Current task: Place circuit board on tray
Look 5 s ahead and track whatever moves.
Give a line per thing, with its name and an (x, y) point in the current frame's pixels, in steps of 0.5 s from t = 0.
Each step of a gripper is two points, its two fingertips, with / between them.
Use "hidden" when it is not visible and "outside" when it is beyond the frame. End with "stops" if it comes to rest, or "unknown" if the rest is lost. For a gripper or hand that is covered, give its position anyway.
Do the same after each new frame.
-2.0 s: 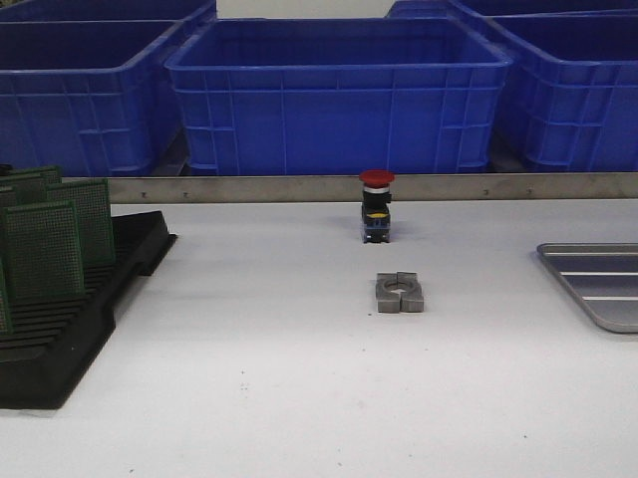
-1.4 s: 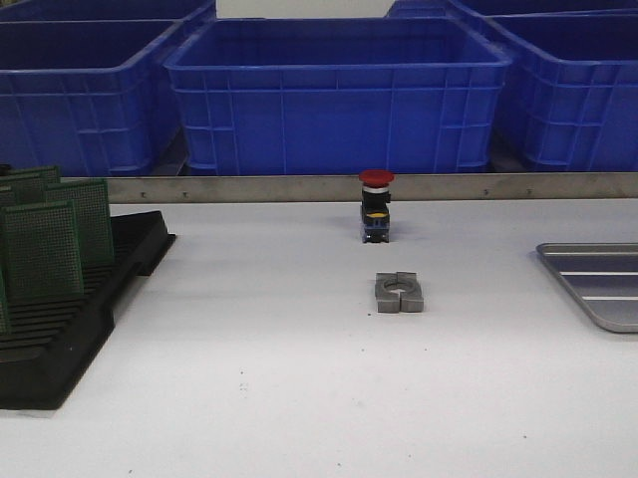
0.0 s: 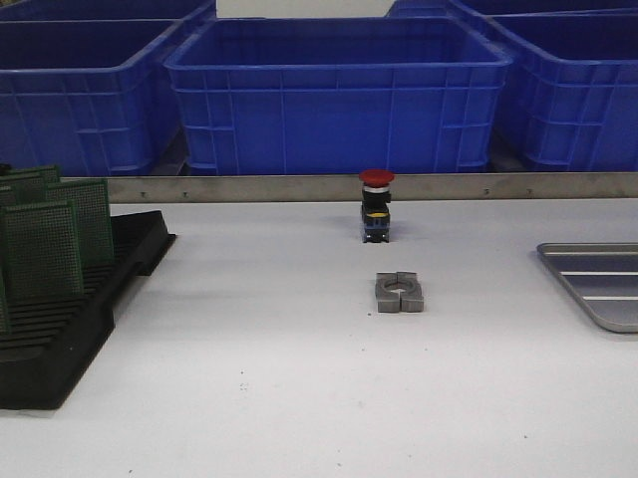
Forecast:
green perforated circuit board: (3, 299) (3, 299) (3, 299) (2, 314) (5, 305) (52, 220) (223, 133) (328, 130) stops
left gripper: outside outside outside outside outside (44, 173)/(49, 166) (215, 89)/(223, 81) (314, 83)/(323, 72) stops

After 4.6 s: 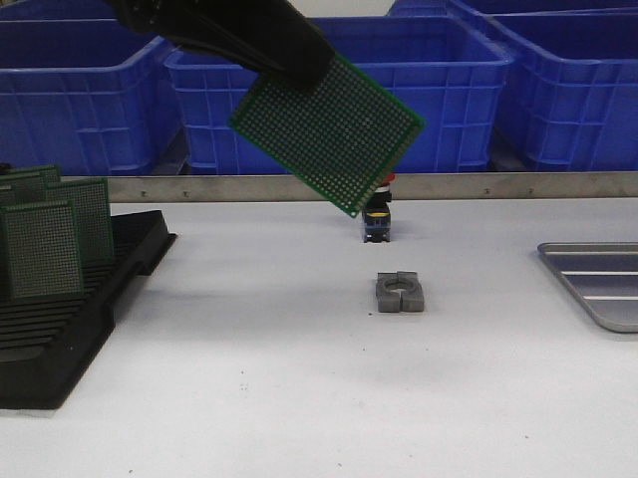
green perforated circuit board: (326, 128) (326, 128) (325, 128) (321, 125) (493, 169) (628, 216) (615, 281) (613, 294) stops
left gripper: (312, 81)/(321, 70) (312, 81)/(321, 70) (310, 77)/(321, 63) (304, 68)/(321, 46) (279, 54)/(296, 36) (256, 45)/(273, 28) (240, 52)/(260, 29) (76, 138)/(107, 101) (35, 202)/(72, 161) (44, 253)/(83, 212) (49, 257)/(67, 242)
right gripper: outside outside (359, 153)/(367, 126) (339, 154)/(344, 142) outside outside (629, 247)/(632, 236) outside outside outside outside

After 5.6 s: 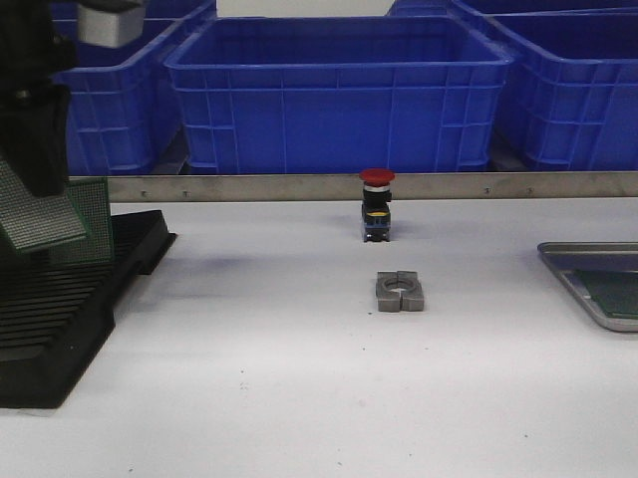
green perforated circuit board: (33, 203) (222, 102) (287, 94) (296, 100) (291, 101) (399, 122) (568, 173) (628, 244) (625, 276) stops
left gripper: (47, 194)/(58, 186) (228, 76)/(237, 66) (296, 62)/(305, 50) (314, 66)/(325, 53) (312, 67)/(325, 51) (293, 39)/(312, 25) (281, 22)/(300, 15) (282, 22)/(301, 17) (233, 39)/(252, 28) outside outside
right gripper: outside (500, 133)/(491, 117) (393, 154)/(400, 106) (341, 119)/(348, 101) (340, 126)/(341, 113) (434, 149)/(434, 138) outside outside outside outside outside

